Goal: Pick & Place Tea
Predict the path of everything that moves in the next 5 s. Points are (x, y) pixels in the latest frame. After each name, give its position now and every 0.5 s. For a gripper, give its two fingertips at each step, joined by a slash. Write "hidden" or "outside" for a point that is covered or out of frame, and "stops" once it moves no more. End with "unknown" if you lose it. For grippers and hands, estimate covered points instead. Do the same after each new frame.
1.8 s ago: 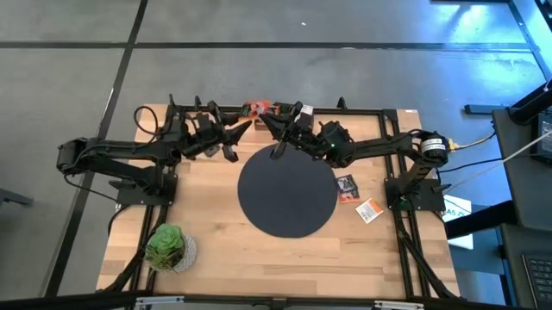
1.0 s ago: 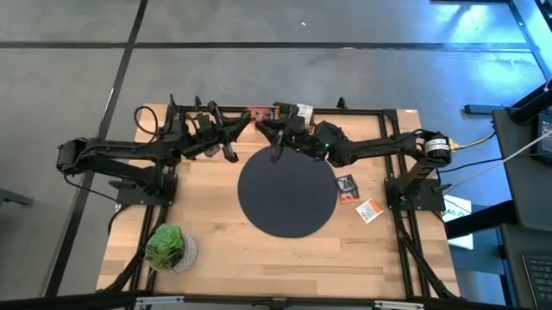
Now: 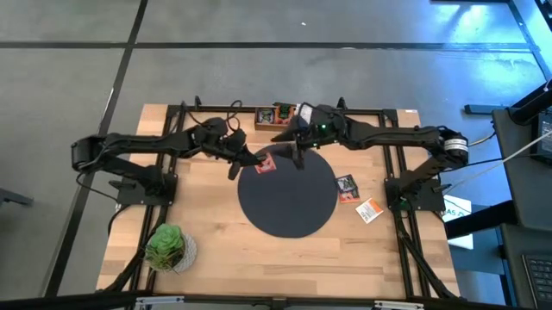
orange tea packet: (265, 163) (272, 162) (272, 162) (273, 159) (280, 126) (281, 117) stops
robot's left gripper: (261, 162)/(261, 162) (268, 160)/(268, 160) (268, 160)/(268, 160) (268, 155)/(268, 156) (254, 135)/(254, 139) (251, 128)/(251, 132) (251, 128)/(251, 132) (251, 128)/(251, 132) (251, 129)/(251, 132) (253, 130)/(253, 133) (256, 133)/(256, 136)
robot's right gripper: (271, 152)/(271, 141) (273, 158)/(274, 151) (274, 157)/(274, 154) (276, 149)/(276, 149) (283, 114)/(283, 114) (284, 110)/(284, 110) (284, 112)/(284, 112) (285, 110)/(285, 110) (287, 106)/(291, 102) (287, 105)/(290, 100) (283, 106)/(285, 103)

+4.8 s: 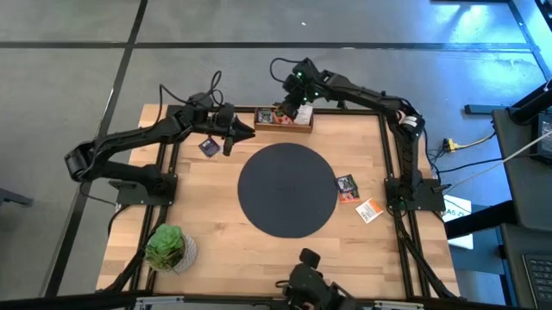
robot's left gripper: (255, 132)/(255, 135) (256, 133)/(256, 136) (256, 133)/(256, 136) (256, 133)/(256, 136) (256, 133)/(256, 136) (256, 132)/(256, 136) (256, 132)/(256, 136) (256, 132)/(256, 136) (256, 132)/(256, 136) (257, 135)/(257, 139) (260, 147)/(260, 151)
robot's right gripper: (283, 103)/(286, 99) (282, 110)/(284, 107) (282, 113)/(284, 111) (285, 103)/(285, 103) (286, 100)/(286, 100) (287, 110)/(287, 110) (286, 114)/(286, 114) (286, 117)/(286, 117) (287, 118)/(290, 113) (306, 124)/(312, 119) (341, 173)/(348, 171)

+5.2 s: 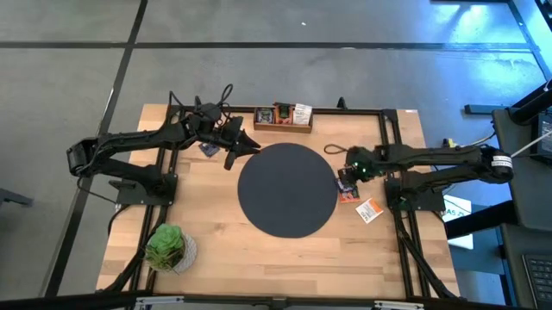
dark tea packet: (346, 183) (346, 183) (345, 183) (344, 183) (344, 182) (341, 182) (335, 184) (332, 185) stops
robot's left gripper: (260, 148)/(260, 152) (260, 147)/(260, 151) (261, 141)/(261, 145) (263, 141)/(263, 145) (293, 161)/(292, 165) (311, 170)/(311, 174) (324, 183)/(325, 186) (321, 181)/(323, 184) stops
robot's right gripper: (346, 179)/(355, 178) (348, 185)/(356, 184) (352, 184)/(358, 183) (355, 182)/(355, 181) (353, 181)/(353, 181) (346, 181)/(346, 180) (340, 181)/(341, 181) (337, 184)/(337, 183) (332, 185)/(337, 183) (331, 190)/(340, 187) (326, 187)/(335, 185)

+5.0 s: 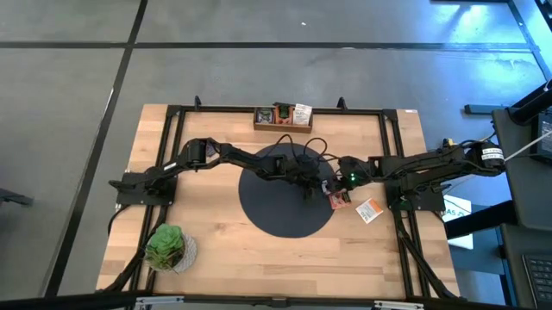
dark tea packet: (331, 187) (331, 187) (328, 181) (315, 170) (305, 167) (297, 177) (297, 182) (295, 182) (293, 182) (289, 168) (280, 133)
robot's left gripper: (318, 183)/(319, 186) (318, 183)/(319, 186) (321, 160)/(322, 163) (299, 148)/(299, 152) (297, 160)/(296, 164) (293, 166)/(293, 170) (293, 171)/(293, 176) (293, 171)/(293, 175) (294, 171)/(294, 175) (294, 172)/(294, 172) (278, 124)/(278, 124)
robot's right gripper: (326, 187)/(335, 185) (329, 186)/(332, 186) (328, 180)/(328, 180) (321, 160)/(321, 160) (304, 167)/(304, 167) (300, 177)/(300, 177) (300, 181)/(300, 181) (299, 183)/(299, 183) (295, 182)/(295, 182) (295, 182)/(295, 181) (317, 147)/(321, 137)

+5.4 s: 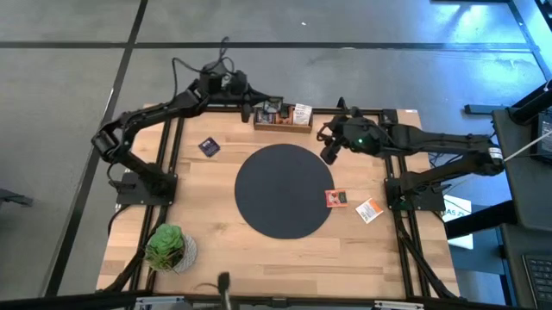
dark tea packet: (273, 105) (269, 111) (266, 117) stops
robot's left gripper: (269, 98)/(269, 98) (265, 105)/(265, 105) (263, 112)/(263, 112) (263, 113)/(263, 113) (262, 110)/(262, 111) (261, 101)/(262, 104) (290, 144)/(290, 150) (308, 172)/(308, 177) (326, 187)/(326, 192) (324, 195)/(325, 200) (325, 194)/(326, 199)
robot's right gripper: (318, 133)/(324, 124) (316, 118)/(323, 111) (315, 118)/(322, 111) (315, 118)/(322, 111) (316, 119)/(323, 112) (319, 128)/(326, 122) (321, 156)/(327, 151) (341, 179)/(347, 174) (344, 198)/(350, 195) stops

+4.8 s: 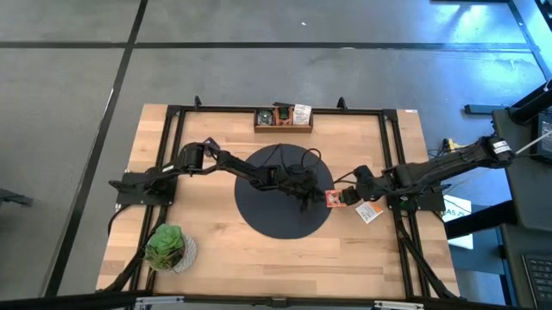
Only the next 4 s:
orange tea packet: (336, 198) (336, 198) (333, 198) (327, 199) (325, 199) (324, 199) (325, 197) (326, 190) (322, 155)
robot's left gripper: (325, 195)/(326, 200) (325, 195)/(325, 199) (324, 195)/(325, 200) (322, 195)/(323, 200) (319, 195)/(320, 199) (319, 194)/(320, 199) (319, 192)/(320, 196) (325, 185)/(326, 190) (318, 159)/(317, 164)
robot's right gripper: (344, 196)/(350, 194) (342, 199)/(349, 198) (338, 201)/(345, 199) (332, 201)/(338, 200) (328, 202)/(335, 201) (329, 202)/(333, 202) (332, 200)/(332, 200) (336, 198)/(336, 198) (334, 161)/(334, 161)

